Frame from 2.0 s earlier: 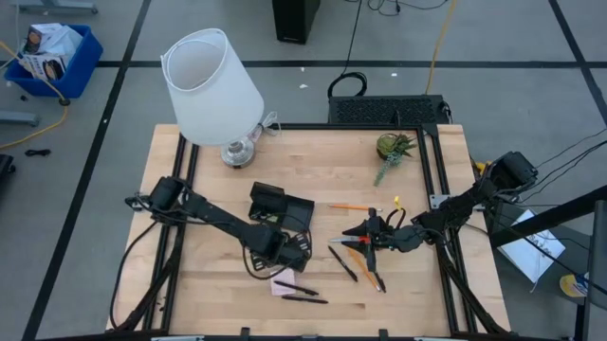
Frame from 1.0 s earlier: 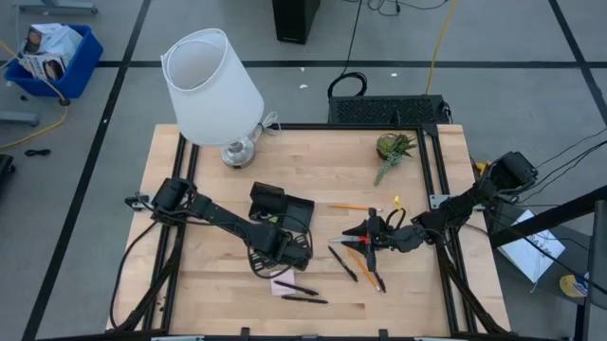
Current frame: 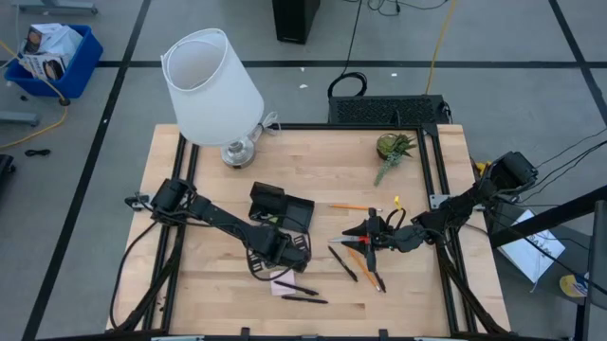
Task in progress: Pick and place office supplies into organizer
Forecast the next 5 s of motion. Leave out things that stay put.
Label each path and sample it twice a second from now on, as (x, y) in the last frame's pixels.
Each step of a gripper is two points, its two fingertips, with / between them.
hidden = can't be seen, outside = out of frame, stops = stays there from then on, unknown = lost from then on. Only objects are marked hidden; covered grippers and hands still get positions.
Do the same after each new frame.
black binder clip: hidden hidden (279, 236) hidden hidden (269, 212) stops
robot's left gripper: (278, 256)/(286, 253) (268, 261)/(276, 258) (259, 234)/(268, 232) (258, 216)/(268, 216) (259, 216)/(269, 216) (259, 222)/(273, 223) (289, 245)/(293, 260) (307, 272)/(303, 288) (312, 279)/(306, 295) (312, 278)/(307, 294) (312, 280)/(309, 289)

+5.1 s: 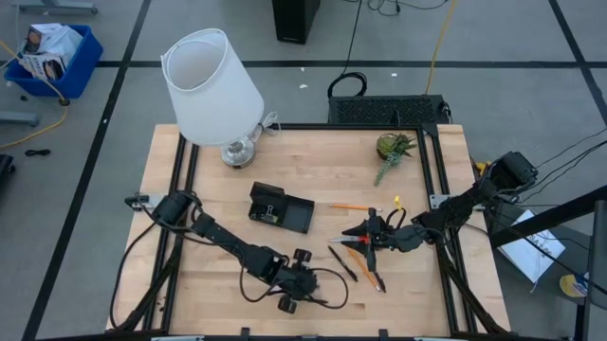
black pen: (297, 286) (300, 276) (298, 262) (293, 248) (280, 216) (272, 186) (277, 181) (278, 188) (279, 195) stops
robot's left gripper: (312, 280)/(309, 287) (314, 272)/(313, 275) (316, 264)/(316, 267) (302, 244)/(303, 247) (283, 208)/(284, 211) (274, 179)/(275, 183) (279, 172)/(281, 176) (283, 185)/(284, 189) (290, 219)/(290, 228) (279, 255)/(281, 266) (269, 261)/(274, 269)

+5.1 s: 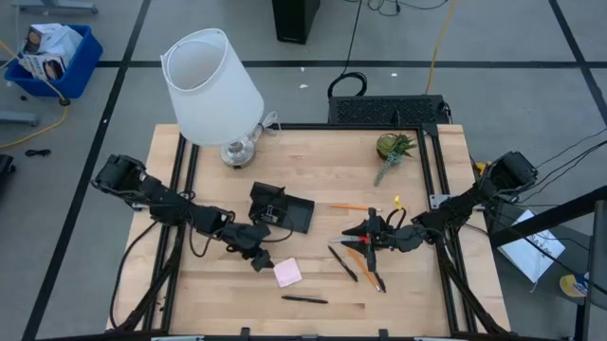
robot's left gripper: (269, 258)/(274, 266) (270, 257)/(276, 263) (274, 264)/(280, 270) (280, 269)/(285, 274) (284, 269)/(286, 273) (289, 266)/(291, 274) (289, 266)/(291, 276) (287, 274)/(289, 295) (289, 271)/(291, 289) (288, 274)/(289, 293) (288, 271)/(290, 288)

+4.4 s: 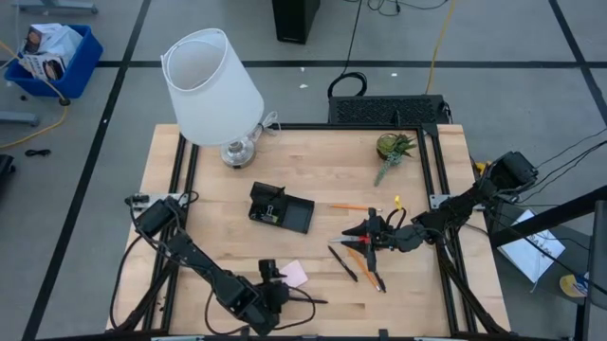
pink sticky note pad: (293, 276) (293, 275) (296, 266) (295, 256) (298, 252) (300, 225) (295, 206) (294, 217) stops
robot's left gripper: (288, 275)/(289, 293) (288, 271)/(290, 288) (288, 267)/(290, 277) (291, 266)/(291, 266) (292, 261)/(292, 261) (295, 230)/(295, 231) (294, 214)/(294, 214) (292, 216)/(299, 225) (291, 264)/(293, 277) (287, 288)/(288, 302) (296, 281)/(296, 294)

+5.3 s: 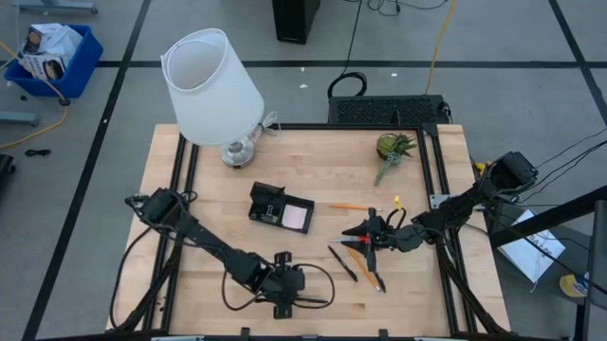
black pen: (304, 299) (304, 299) (304, 299) (304, 299) (304, 299) (304, 299) (305, 299) (307, 295) (311, 286) (318, 273) (326, 259)
robot's left gripper: (299, 280)/(300, 294) (291, 287)/(291, 301) (293, 277)/(294, 290) (294, 279)/(294, 293) (290, 292)/(288, 306) (290, 290)/(288, 302) (291, 292)/(291, 293) (292, 286)/(291, 288) (296, 279)/(295, 281) (303, 268)/(303, 271) (313, 256)/(313, 259)
robot's right gripper: (341, 242)/(342, 234) (341, 242)/(342, 234) (341, 242)/(342, 234) (341, 242)/(342, 234) (341, 242)/(342, 234) (341, 242)/(342, 234) (341, 242)/(342, 234) (341, 242)/(342, 233) (339, 234)/(340, 225) (346, 250)/(346, 242) (346, 259)/(346, 251)

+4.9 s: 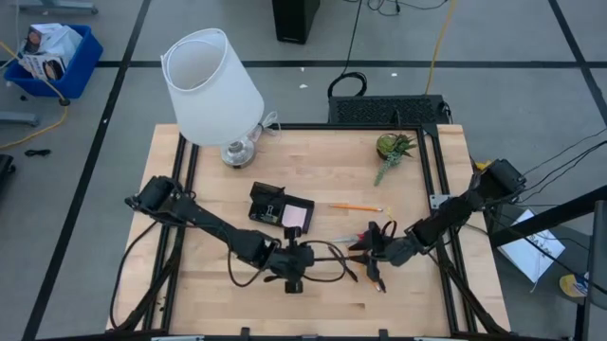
black pen: (326, 260) (326, 259) (325, 259) (326, 258) (324, 255) (323, 253) (309, 246) (293, 227) (278, 204) (274, 197) (274, 195)
robot's left gripper: (312, 258)/(312, 261) (314, 256)/(314, 259) (314, 256)/(314, 258) (314, 256)/(314, 259) (310, 249)/(311, 255) (290, 236)/(293, 245) (258, 234)/(263, 244) (239, 253)/(239, 263) (226, 251)/(223, 259) stops
robot's right gripper: (347, 258)/(348, 250) (338, 262)/(337, 253) (338, 262)/(337, 257) (338, 261)/(338, 260) (337, 258)/(337, 256) (337, 256)/(337, 255) (320, 249)/(320, 247) (304, 232)/(305, 229) (294, 202)/(295, 200) (293, 195)/(294, 193) (283, 192)/(284, 189)

